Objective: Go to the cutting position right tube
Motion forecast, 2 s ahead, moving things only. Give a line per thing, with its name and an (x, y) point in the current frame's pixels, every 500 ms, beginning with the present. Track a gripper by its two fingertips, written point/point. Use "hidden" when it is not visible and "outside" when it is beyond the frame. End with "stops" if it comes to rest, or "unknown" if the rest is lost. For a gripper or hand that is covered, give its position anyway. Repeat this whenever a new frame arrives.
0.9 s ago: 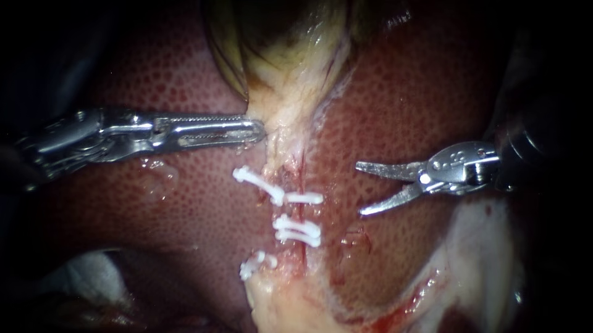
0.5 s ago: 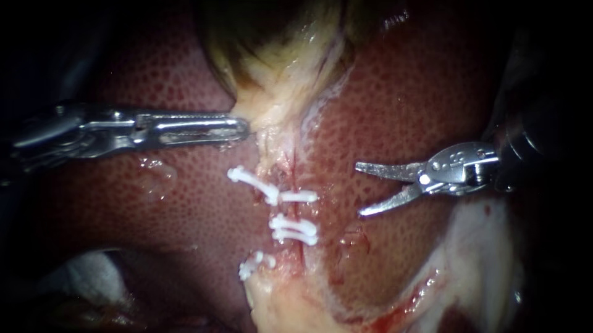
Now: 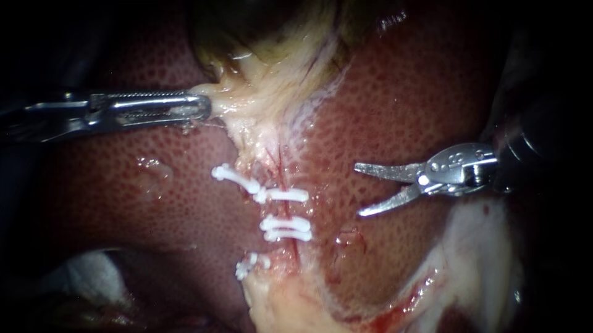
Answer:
right gripper (curved scissors): (355, 166)/(359, 214) (321, 178)/(318, 220) (284, 195)/(277, 235) (277, 206)/(268, 241) (273, 213)/(263, 244)

